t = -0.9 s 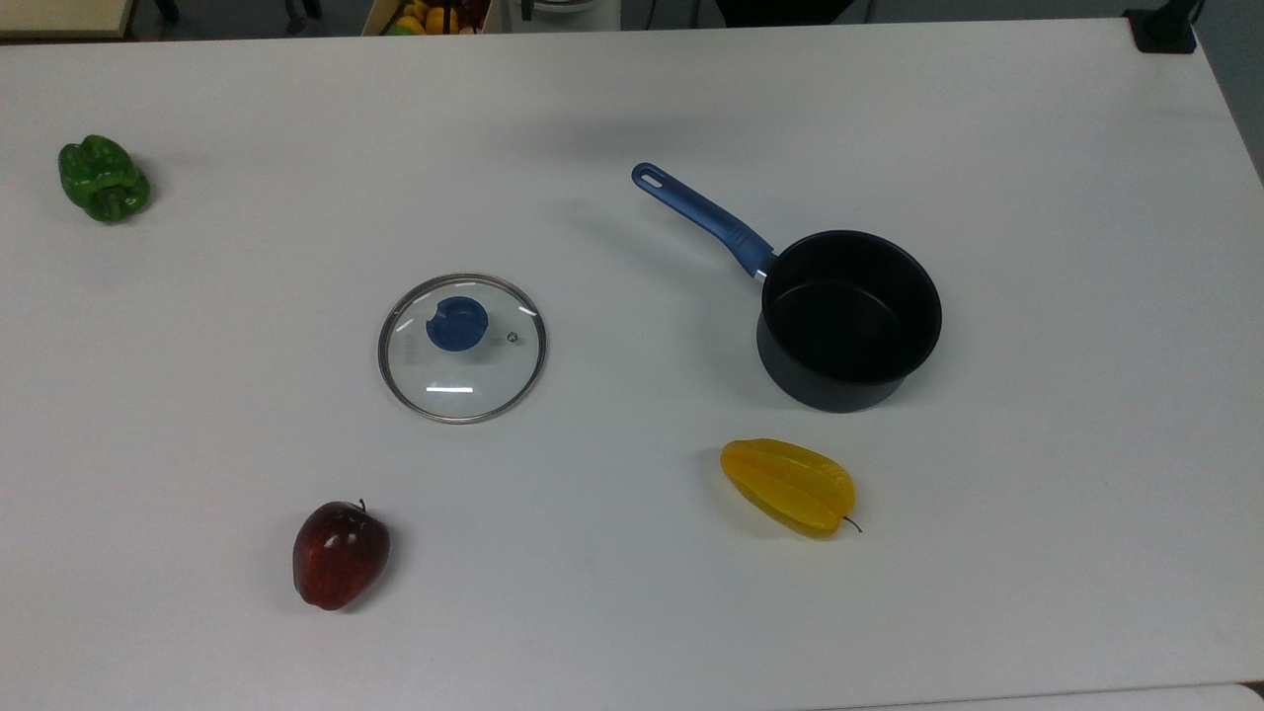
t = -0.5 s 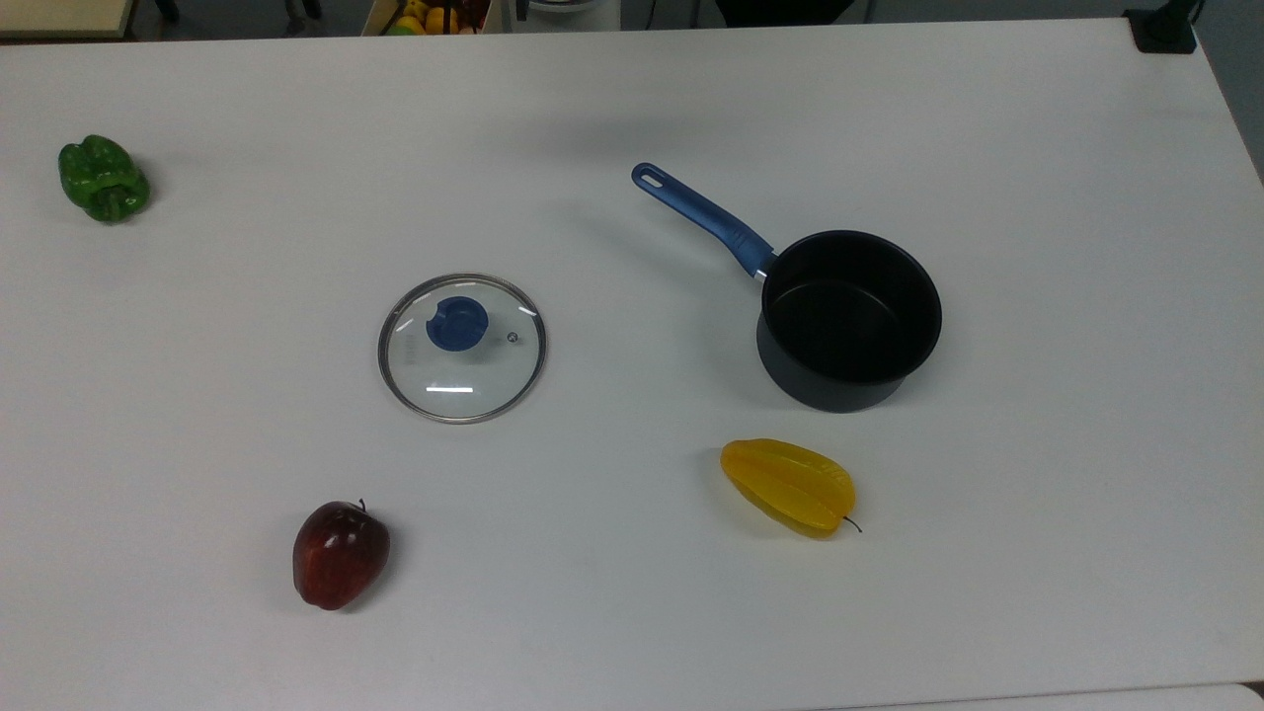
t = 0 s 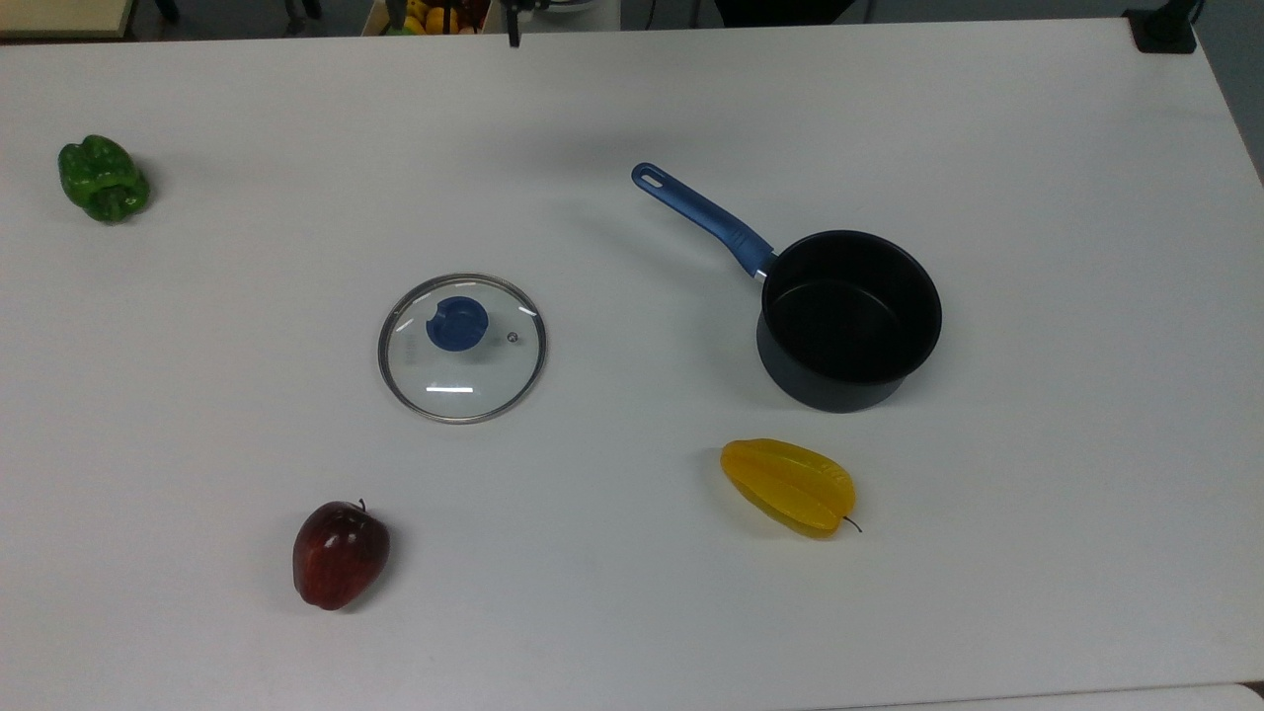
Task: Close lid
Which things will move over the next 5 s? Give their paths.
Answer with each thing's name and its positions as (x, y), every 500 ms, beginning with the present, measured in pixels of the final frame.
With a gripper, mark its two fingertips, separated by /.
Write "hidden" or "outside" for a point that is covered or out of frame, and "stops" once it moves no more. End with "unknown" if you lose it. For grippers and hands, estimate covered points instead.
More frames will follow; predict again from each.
glass lid with blue knob: (462, 348) (462, 348) (462, 348) (462, 348) (459, 346) (463, 344) (517, 330) (703, 313) (814, 296) (847, 297) (856, 302)
gripper: (403, 28)/(510, 44) (391, 169)/(480, 202) (396, 276)/(475, 309) (417, 300)/(493, 333) (429, 308)/(486, 333) (434, 311)/(482, 332) (483, 292)/(540, 310) (664, 275)/(732, 279) (792, 263)/(857, 257) (823, 270)/(884, 261) (839, 275)/(896, 265)

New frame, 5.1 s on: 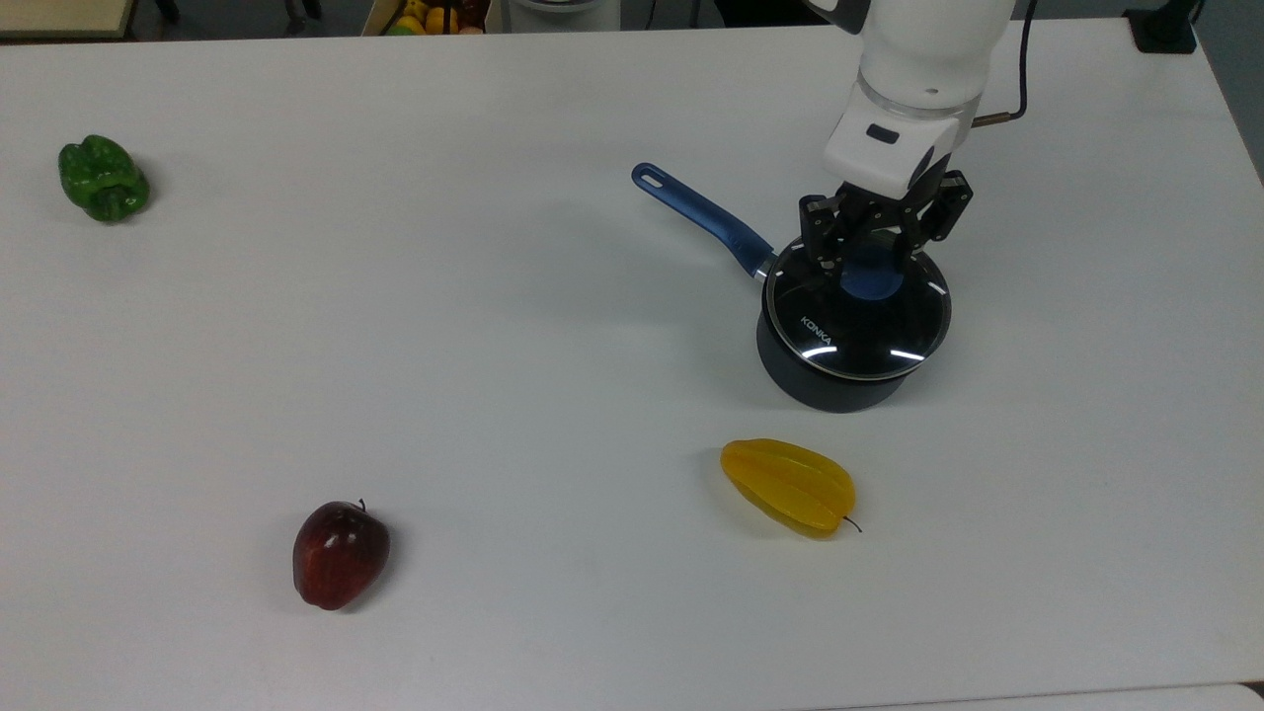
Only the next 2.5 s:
gripper: (838, 276)/(896, 266) (836, 279)/(893, 268) (838, 279)/(897, 268) (832, 269)/(923, 252) (629, 207)/(736, 205) (430, 96)/(539, 106)

